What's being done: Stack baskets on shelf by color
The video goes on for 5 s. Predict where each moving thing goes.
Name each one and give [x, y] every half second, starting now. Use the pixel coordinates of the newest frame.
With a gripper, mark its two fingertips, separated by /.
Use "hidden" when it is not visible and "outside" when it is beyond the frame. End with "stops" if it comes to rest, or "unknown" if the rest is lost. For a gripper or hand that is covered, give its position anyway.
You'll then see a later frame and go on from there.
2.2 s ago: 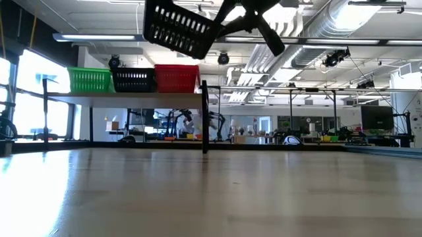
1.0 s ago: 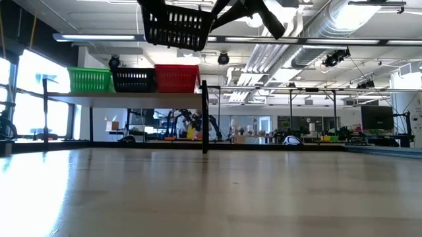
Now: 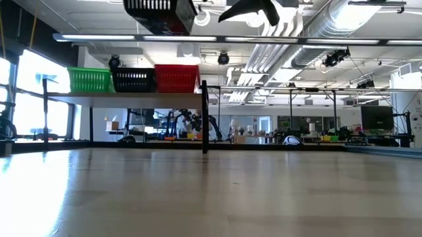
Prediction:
black plastic basket: [160, 11] [141, 1] [133, 4] [137, 17] [141, 39] [137, 56] [133, 70] [133, 77] stops
robot's left gripper: outside outside outside [126, 6]/[126, 6] [130, 27]/[130, 27] [125, 51]/[125, 51] [125, 65]/[125, 65] [125, 68]/[123, 68] [127, 60]/[124, 60] [132, 44]/[131, 40] [133, 26]/[128, 18]
robot's right gripper: [204, 1]/[217, 18] [205, 1]/[217, 18] [210, 9]/[221, 21] [218, 4]/[228, 16] [219, 9]/[228, 19] [220, 13]/[228, 23] [221, 18]/[230, 27] [221, 18]/[230, 27] [219, 15]/[228, 26] [238, 24]/[249, 38] [283, 16]/[298, 34]

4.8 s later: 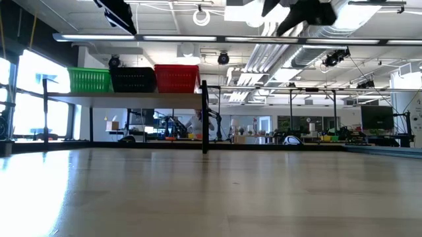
robot's left gripper: [134, 34]/[131, 27] [131, 18]/[124, 8] [127, 14]/[121, 2] [124, 12]/outside [123, 11]/outside [123, 11]/outside [126, 14]/[124, 0] [132, 19]/[129, 6] [137, 22]/[134, 10] [146, 12]/[140, 0] [161, 6]/outside
robot's right gripper: [262, 19]/[275, 35] [349, 27]/[369, 42] outside outside outside outside outside outside outside [306, 63]/[306, 63] [246, 61]/[246, 61]

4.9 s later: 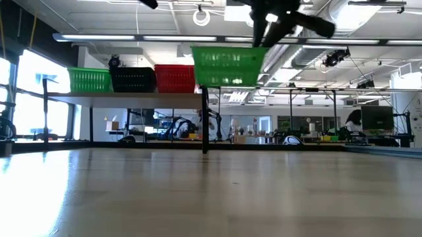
green plastic basket: [229, 66] [196, 58] [185, 51] [178, 47] [170, 44] [162, 42] [133, 28] [109, 35] [99, 46] [93, 54] [94, 59]
robot's left gripper: [156, 8]/[150, 1] [172, 19]/[165, 18] [170, 40]/[161, 43] [162, 44]/[161, 44] [154, 43]/[153, 43] [137, 35]/[137, 35] [110, 21]/[110, 21] [90, 30]/[90, 30] [84, 40]/[84, 40] [80, 47]/[79, 47] [82, 53]/[82, 53]
robot's right gripper: [255, 63]/[255, 63] [223, 58]/[223, 58] [213, 50]/[213, 50] [209, 43]/[209, 43] [205, 42]/[212, 47] [210, 12]/[224, 25] outside/[235, 9] [223, 18]/[234, 26] [224, 25]/[235, 33] [225, 32]/[235, 38] [225, 36]/[235, 42]

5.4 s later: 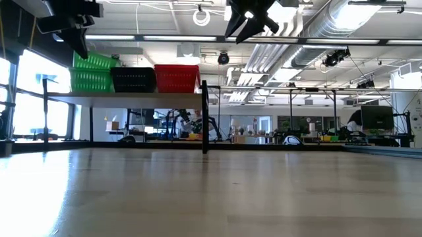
green plastic basket: [96, 63] [96, 68] [93, 76] [92, 78] [92, 78] [91, 79] [89, 78] stops
robot's left gripper: [85, 57]/[85, 57] [87, 61]/[87, 61] [87, 61]/[86, 62] [84, 61]/[83, 62] [100, 59]/[99, 59] [102, 70]/[101, 70] [92, 71]/[91, 71] [89, 66]/[89, 66] stops

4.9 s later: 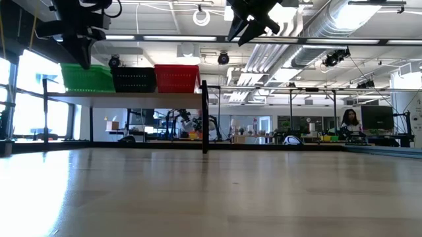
robot's left gripper: [87, 68]/[87, 68] [89, 67]/[86, 68] [89, 67]/[84, 68] [92, 66]/[88, 67] [107, 42]/[105, 42] [109, 2]/outside outside [100, 14]/[100, 14] [114, 37]/[114, 37] [118, 44]/[118, 44] [108, 45]/[108, 45]
robot's right gripper: [228, 41]/[237, 45] [228, 41]/[237, 45] [228, 41]/[237, 45] [228, 41]/[237, 45] [227, 40]/[236, 44] [223, 34]/[231, 39] [214, 21]/[223, 28] [218, 23]/[227, 31] [240, 13]/[248, 19] [275, 9]/[282, 14] [283, 16]/[289, 23]

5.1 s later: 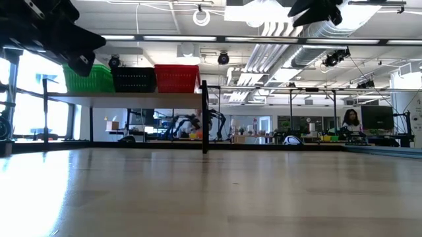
robot's left gripper: [106, 44]/[106, 43] [101, 42]/[101, 42] [99, 51]/[99, 51] [103, 46]/[103, 46] [101, 36]/[101, 36] [106, 35]/[106, 35] [111, 51]/[111, 51] [110, 56]/[110, 56] stops
robot's right gripper: [286, 17]/[291, 25] [304, 30]/[307, 39] [318, 56]/[318, 65] [327, 80]/[326, 89] stops

